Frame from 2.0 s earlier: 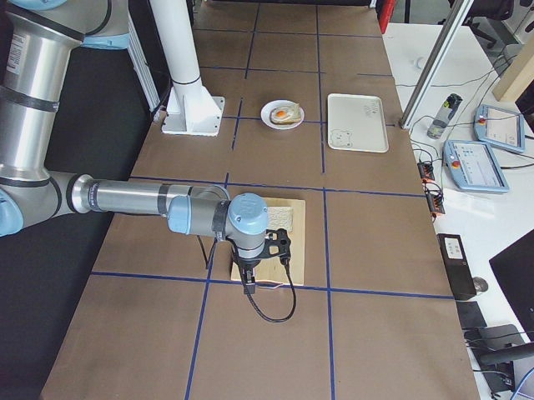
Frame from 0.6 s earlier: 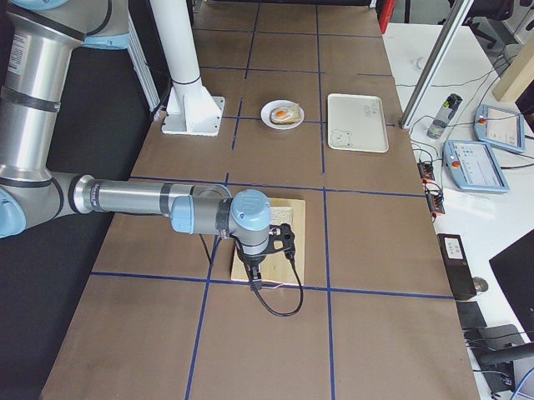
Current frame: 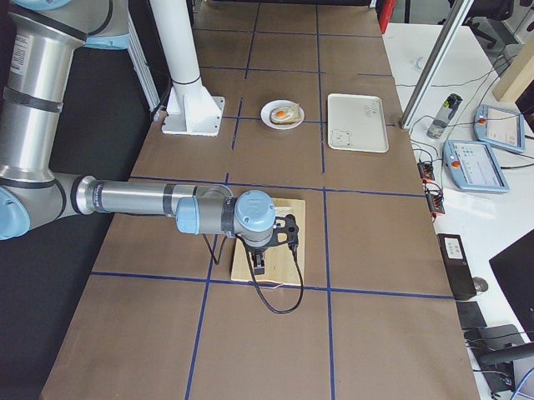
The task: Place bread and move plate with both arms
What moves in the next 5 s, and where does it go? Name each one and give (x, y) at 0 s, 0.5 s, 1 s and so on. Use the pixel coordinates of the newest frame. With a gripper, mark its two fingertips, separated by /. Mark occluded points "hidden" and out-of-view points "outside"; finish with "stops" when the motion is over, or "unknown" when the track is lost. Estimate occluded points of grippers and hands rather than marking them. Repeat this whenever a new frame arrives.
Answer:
bread slice: (278, 218) (278, 218) (278, 218) (278, 218) (278, 218) (278, 218) (278, 215) (278, 203) (278, 191) (287, 160) (287, 136)
robot's right gripper: (257, 238)/(259, 267) (267, 220)/(266, 247) (270, 220)/(267, 244) (269, 219)/(266, 237) (266, 219)/(263, 235) (266, 221)/(264, 232) (268, 222)/(266, 227) (267, 219)/(267, 220) (269, 194)/(269, 195) (288, 147)/(288, 148) (292, 108)/(292, 108)

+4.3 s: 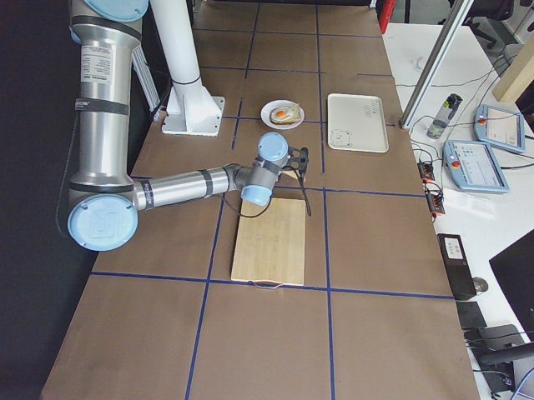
bread slice: (286, 168) (287, 145) (288, 122) (289, 102) (288, 104) (288, 106) (286, 108) hidden hidden hidden hidden
robot's right gripper: (281, 166)/(281, 167) (293, 121)/(293, 121) (287, 97)/(287, 97) (283, 98)/(283, 98) (281, 97)/(281, 98) (280, 103)/(280, 103) (276, 109)/(276, 109) (275, 112)/(275, 112) (277, 108)/(278, 114) (293, 112)/(293, 130) (314, 142)/(318, 162)

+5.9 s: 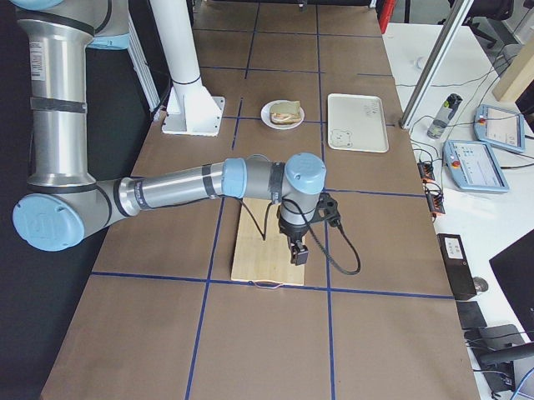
bread slice: (285, 109) (285, 109) (285, 109) (285, 109) (285, 109) (285, 109) (286, 109) (287, 107) (288, 106) (312, 103) (337, 99)
white plate: (282, 114) (282, 114) (282, 114) (282, 114) (282, 114) (282, 114) (282, 114) (283, 113) (284, 112) (309, 109) (334, 105)
toast with fried egg: (285, 114) (285, 114) (285, 114) (285, 114) (285, 114) (285, 114) (286, 114) (287, 113) (288, 112) (312, 108) (338, 104)
robot's left gripper: (304, 10)/(301, 15) (297, 42)/(295, 46) (287, 75)/(288, 75) (279, 97)/(282, 94) (276, 104)/(279, 101) (277, 107)/(279, 105) (278, 109)/(279, 108) (279, 110)/(280, 110) (280, 106)/(281, 106) (295, 99)/(295, 99) (325, 100)/(325, 100)
robot's right gripper: (284, 233)/(295, 260) (264, 248)/(272, 277) stops

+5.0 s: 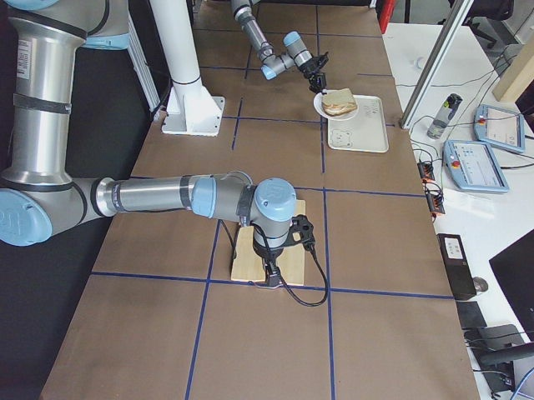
bread slice: (338, 99) (344, 104) (351, 109) (356, 113) stops
white plate: (335, 105) (342, 109) (348, 114) (354, 118) stops
toast with fried egg: (340, 104) (346, 109) (352, 113) (357, 118) stops
robot's left gripper: (326, 101)/(327, 101) (340, 110)/(340, 110) (343, 110)/(345, 109) (344, 98)/(355, 94) (338, 75)/(347, 76) (331, 39)/(330, 47) (327, 3)/(320, 12) outside outside stops

